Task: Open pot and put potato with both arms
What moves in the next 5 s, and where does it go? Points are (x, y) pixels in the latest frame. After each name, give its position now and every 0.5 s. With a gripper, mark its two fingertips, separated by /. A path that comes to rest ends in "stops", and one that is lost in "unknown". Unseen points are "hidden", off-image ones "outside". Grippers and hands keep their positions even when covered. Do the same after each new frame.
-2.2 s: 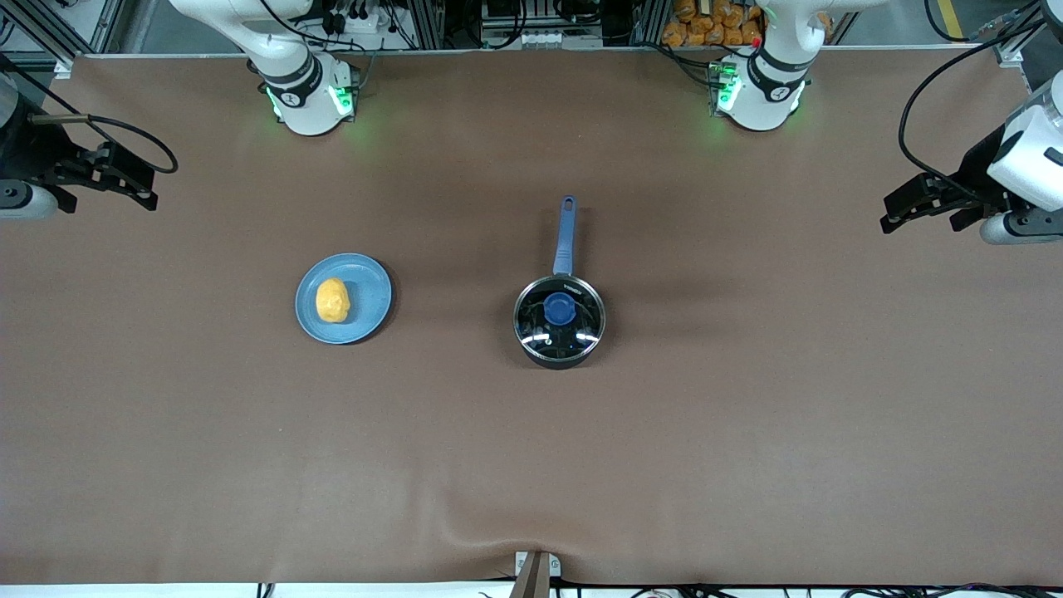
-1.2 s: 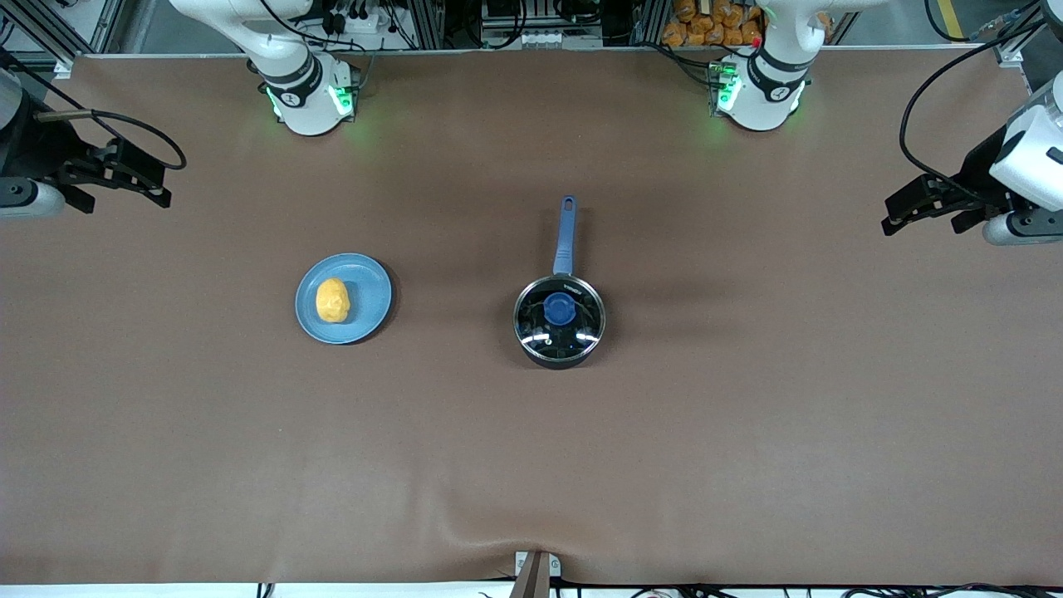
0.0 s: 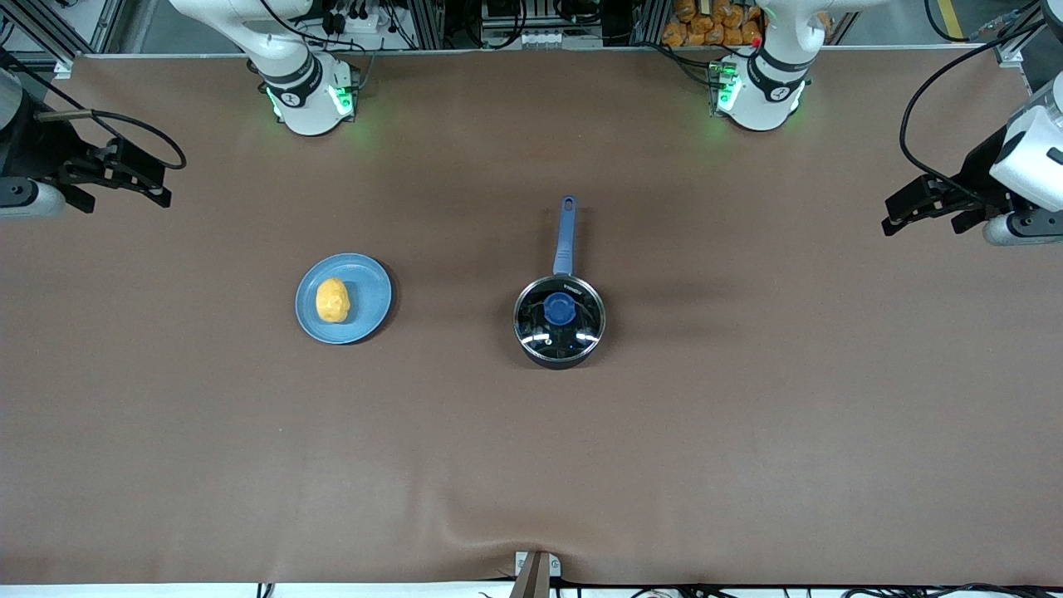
robot's left gripper: (888, 231)/(952, 228) (888, 231)/(952, 228) (888, 231)/(952, 228) (821, 234)/(883, 228) (655, 278)/(709, 265) (571, 304)/(619, 287) (543, 314)/(589, 298) (536, 320)/(581, 306) (534, 319)/(579, 305) stops

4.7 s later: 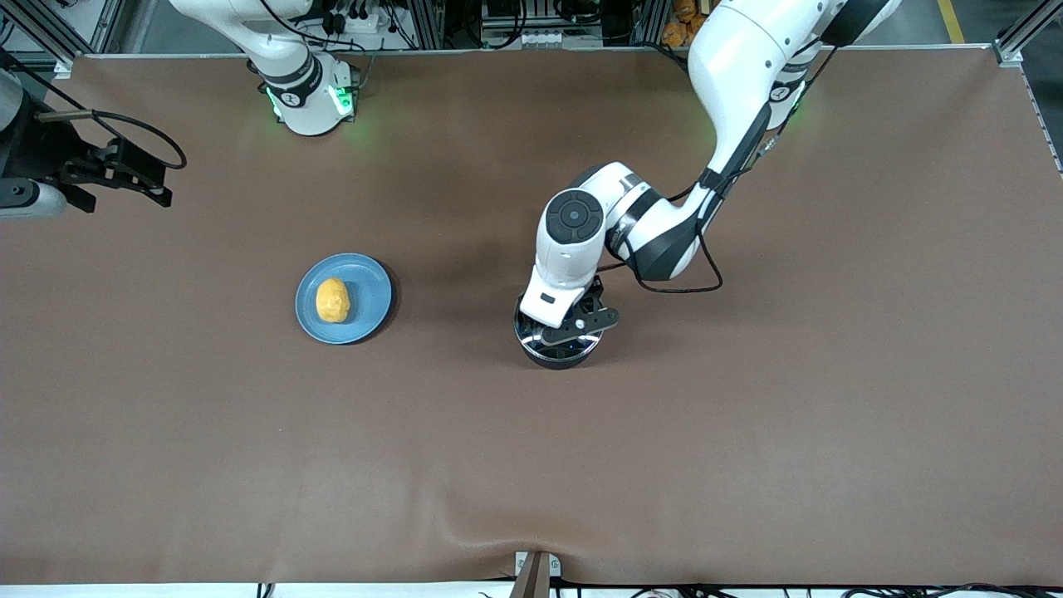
glass lid with blue knob: (558, 319) (558, 321) (610, 326) (706, 339) (727, 350) (716, 358) (723, 360) (732, 357) stops
yellow potato: (332, 301) (332, 301) (332, 301) (332, 301) (332, 301) (332, 301) (332, 301) (332, 301) (334, 304) (395, 308) (501, 312)
robot's left gripper: (539, 319)/(575, 308) (543, 321)/(573, 312) (593, 326)/(625, 313) (700, 345)/(733, 334) (724, 353)/(754, 343) (703, 363)/(730, 354) (711, 362)/(739, 354) (725, 358)/(753, 351) (744, 356)/(792, 343) (799, 293)/(858, 277) (824, 259)/(888, 245)
robot's right gripper: (96, 205)/(166, 200) (96, 205)/(166, 200) (107, 214)/(175, 209) (168, 263)/(227, 257) (225, 302)/(275, 298) (275, 310)/(321, 304) (299, 308)/(342, 303) (308, 303)/(346, 299) (317, 306)/(342, 303) (371, 310)/(400, 311) (491, 312)/(520, 317)

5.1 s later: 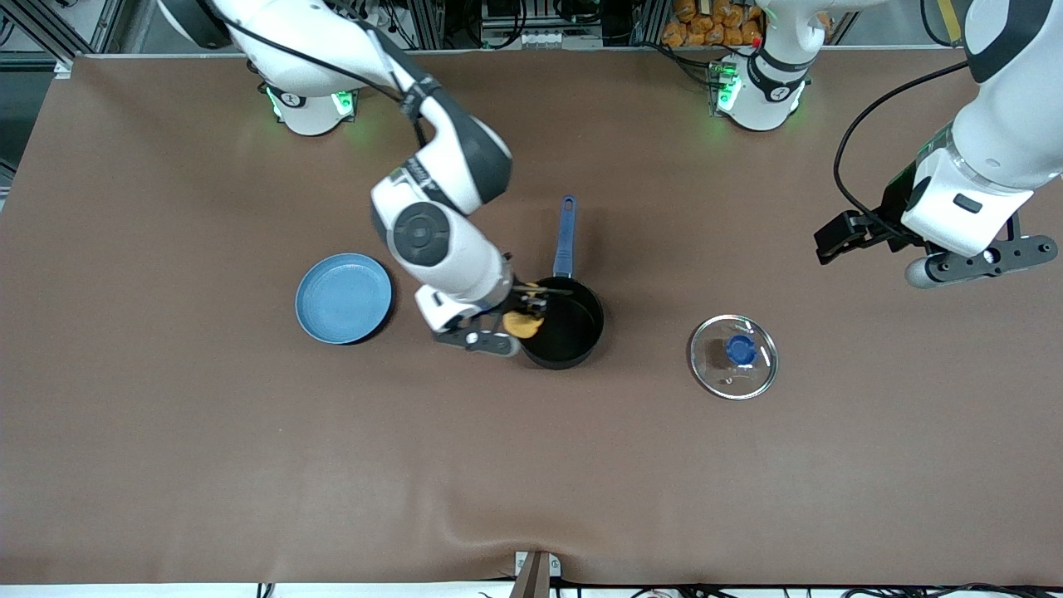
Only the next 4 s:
yellow potato: (523, 312) (556, 313) (566, 315) stops
robot's left gripper: (823, 259)/(888, 246) (869, 247)/(940, 247) (875, 259)/(946, 261) (877, 271)/(948, 272) (882, 271)/(953, 272) (881, 268)/(953, 269) (874, 248)/(945, 249) stops
robot's right gripper: (510, 310)/(539, 314) (556, 305)/(584, 307) (550, 314)/(577, 315) (549, 319)/(575, 320) (541, 312)/(586, 314) (469, 317)/(525, 324) (318, 307)/(377, 319) (167, 255)/(237, 259) (111, 213)/(185, 222)

